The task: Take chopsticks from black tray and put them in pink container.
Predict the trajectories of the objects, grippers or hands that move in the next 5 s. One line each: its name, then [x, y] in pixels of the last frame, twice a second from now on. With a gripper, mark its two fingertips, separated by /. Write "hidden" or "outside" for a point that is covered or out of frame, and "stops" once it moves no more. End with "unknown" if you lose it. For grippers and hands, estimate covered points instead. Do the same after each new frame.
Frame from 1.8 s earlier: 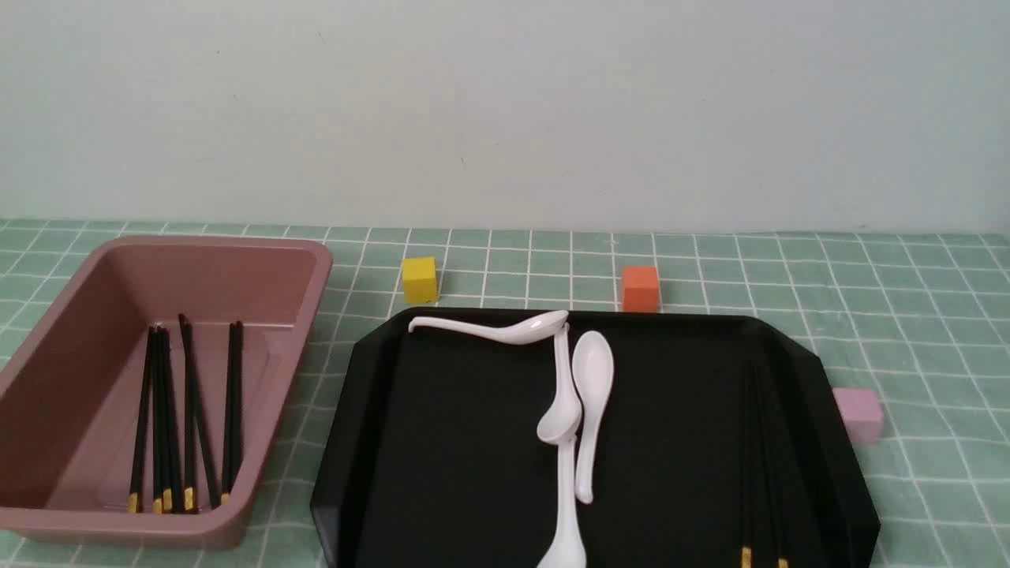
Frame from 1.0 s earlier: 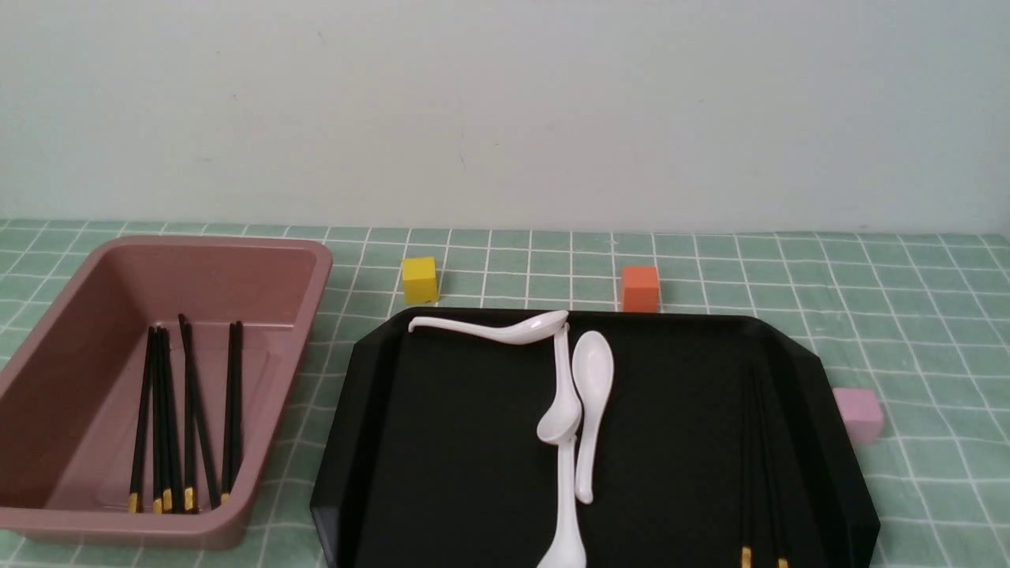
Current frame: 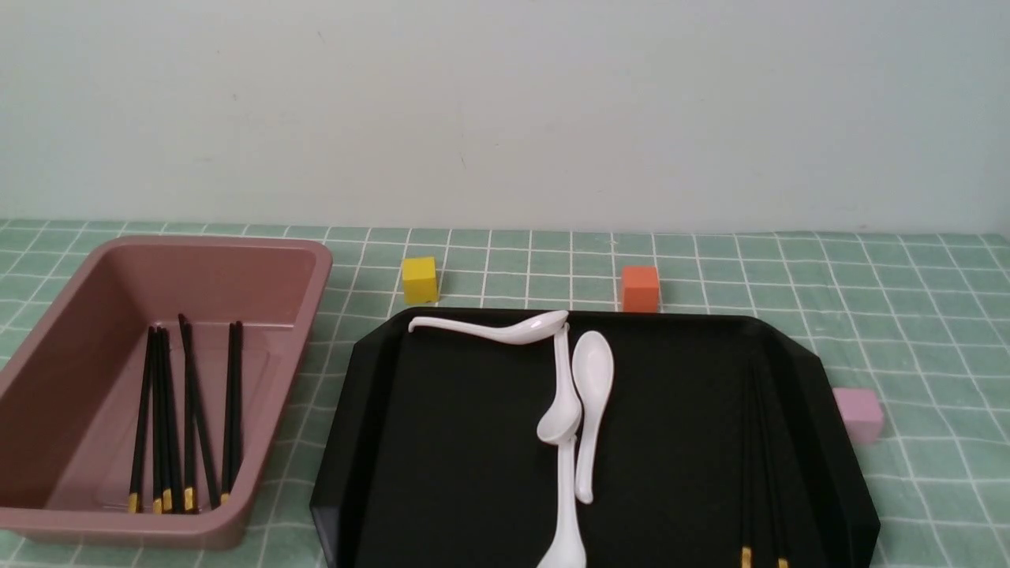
black chopstick with gold band: [746, 469] [746, 469] [746, 469] [746, 469] [746, 469] [746, 469] [746, 469] [753, 470] [742, 379] [416, 315] [177, 297]
black chopstick with gold band: [770, 472] [770, 472] [770, 472] [770, 472] [770, 472] [770, 472] [770, 472] [764, 473] [752, 385] [424, 319] [184, 299]
robot's right gripper: outside outside outside [901, 474]/[903, 474] [792, 550]/[822, 552] [748, 508]/[810, 510] [728, 533]/[789, 536] [761, 545]/[782, 545] [767, 473]/[789, 474] [425, 345]/[446, 348] [148, 374]/[170, 373]

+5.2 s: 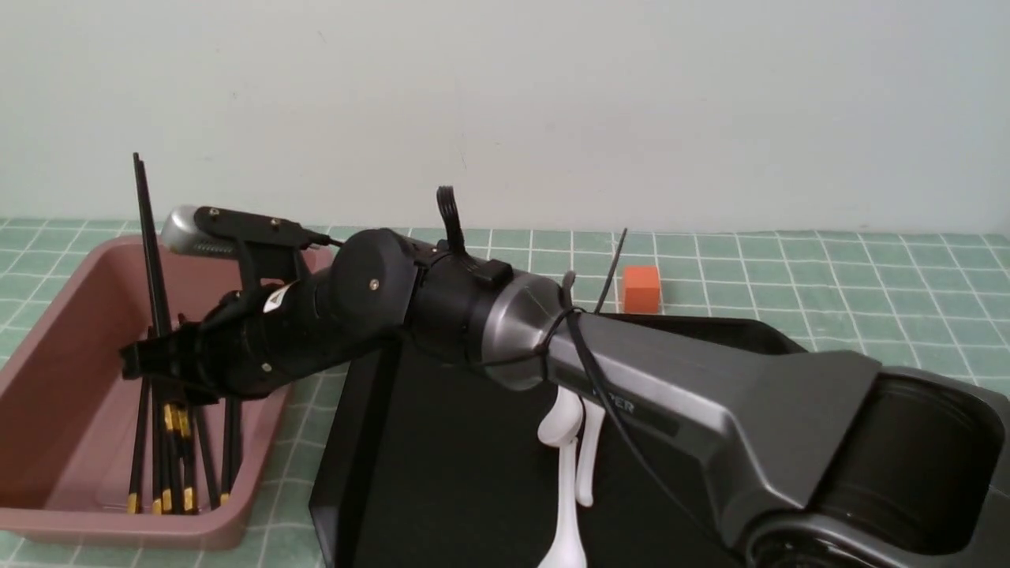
black chopstick with gold band: [156, 308] [164, 420] stops
black chopstick with gold band: [164, 309] [254, 417] stops
robot's right gripper: [159, 385]/[181, 384] [175, 410]/[213, 401] [436, 278]/[436, 278] [832, 411]/[832, 411] outside outside outside outside outside outside outside

